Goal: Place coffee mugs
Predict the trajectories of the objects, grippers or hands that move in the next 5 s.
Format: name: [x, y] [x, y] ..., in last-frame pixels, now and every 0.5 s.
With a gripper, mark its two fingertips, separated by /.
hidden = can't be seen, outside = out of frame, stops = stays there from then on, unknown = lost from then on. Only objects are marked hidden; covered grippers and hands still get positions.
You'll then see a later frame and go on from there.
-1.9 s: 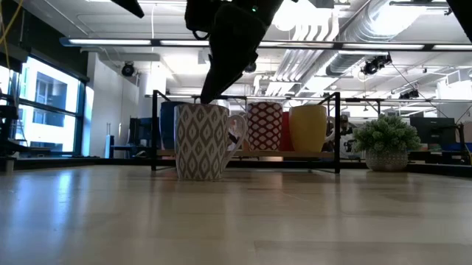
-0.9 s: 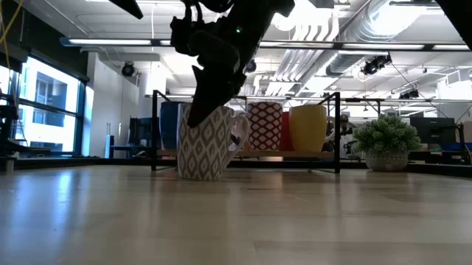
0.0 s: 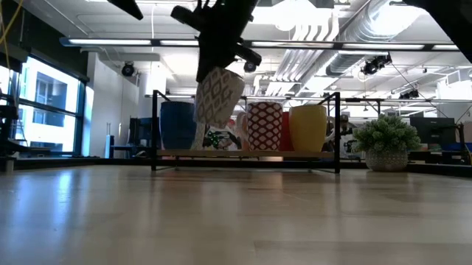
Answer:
white mug with grey diamond pattern: [219, 97] [216, 112] [222, 112] [223, 111] [222, 117] [222, 121] [222, 125] [223, 126] [224, 127] [222, 127] [220, 127]
robot's right gripper: [201, 83]/[201, 83] [200, 106]/[200, 106] [207, 96]/[207, 96] [208, 97]/[208, 97] [207, 99]/[207, 99] [204, 113]/[204, 113] [205, 113]/[205, 114] [204, 114]/[206, 115] [202, 113]/[208, 115] [202, 93]/[208, 95] [206, 90]/[211, 91]

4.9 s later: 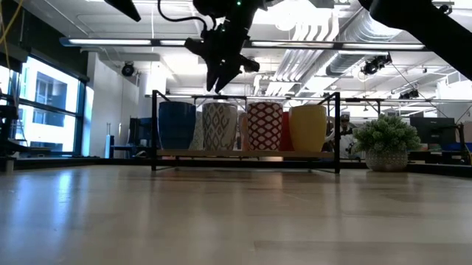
robot's left gripper: [139, 21]/[138, 20] [126, 30]/[125, 30] [126, 30]/[125, 29] [134, 2]/outside outside [172, 4]/[171, 1] [120, 25]/[118, 21] outside outside outside [44, 28]/outside
robot's right gripper: [209, 90]/[215, 91] [184, 69]/[189, 72] outside outside outside [376, 5]/[368, 17] [348, 32]/[345, 40] [353, 46]/[349, 55] [371, 56]/[366, 65] [381, 71]/[375, 79] [381, 72]/[375, 80]

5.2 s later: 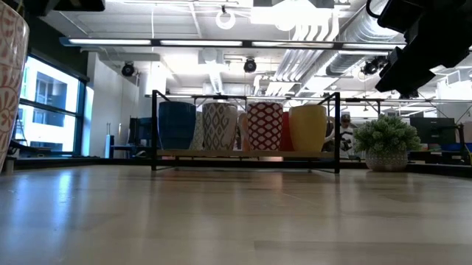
white mug with orange floral pattern: [6, 87] [6, 87] [6, 87] [6, 87] [6, 87] [6, 87] [6, 87] [10, 94] [42, 88] [111, 74] [183, 55]
robot's left gripper: [32, 10]/outside outside outside outside outside outside outside outside outside [99, 57]/[98, 56] [186, 41]/[186, 41]
robot's right gripper: [386, 82]/[379, 89] [387, 85]/[381, 92] [392, 95]/[386, 100] [398, 105]/[392, 110] [404, 105]/[397, 110] [404, 104]/[397, 109] [404, 103]/[396, 108] [404, 102]/[397, 107] [404, 102]/[397, 108] [399, 102]/[393, 107] [388, 101]/[384, 106]

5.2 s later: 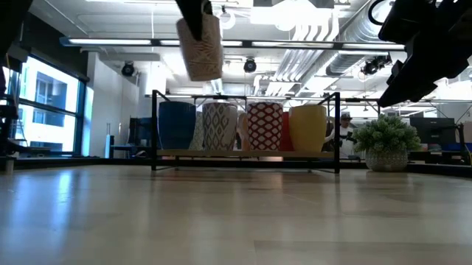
white mug with orange floral pattern: [201, 48] [211, 62] [217, 77] [220, 94] [222, 109] [221, 112] [221, 116] hidden hidden hidden hidden
robot's left gripper: [197, 41]/[197, 41] [210, 58]/[210, 58] [217, 76]/[217, 76] [218, 90]/[218, 90] [221, 106]/[221, 106] [219, 109]/[219, 109] [221, 112]/[221, 112] [218, 119]/[218, 119] [219, 119]/[219, 119] [220, 127]/[220, 127] [219, 126]/[219, 126]
robot's right gripper: [385, 100]/[381, 105] [378, 99]/[375, 104] [377, 98]/[374, 103] [374, 95]/[372, 101] [371, 91]/[369, 97] [371, 90]/[369, 97] [369, 88]/[368, 94] stops

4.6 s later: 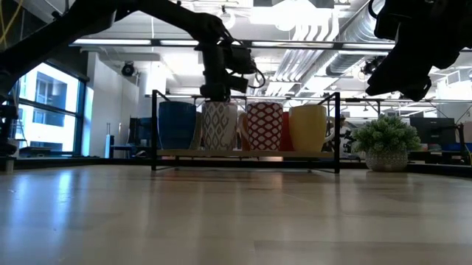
robot's left gripper: [219, 126]/[219, 126] [219, 126]/[218, 126] [220, 126]/[219, 126] [218, 126]/[217, 126] [218, 117]/[217, 117] [223, 101]/[222, 102] [241, 74]/[240, 72] [279, 47]/[279, 46] outside outside [140, 42]/[135, 36]
robot's right gripper: [370, 86]/[368, 93] [371, 86]/[369, 93] [371, 86]/[369, 93] [371, 86]/[369, 93] [371, 86]/[369, 93] [371, 86]/[369, 93] [367, 89]/[365, 94] [363, 87]/[361, 92] [340, 50]/[339, 57] [366, 8]/[363, 16] [382, 42]/[376, 49]

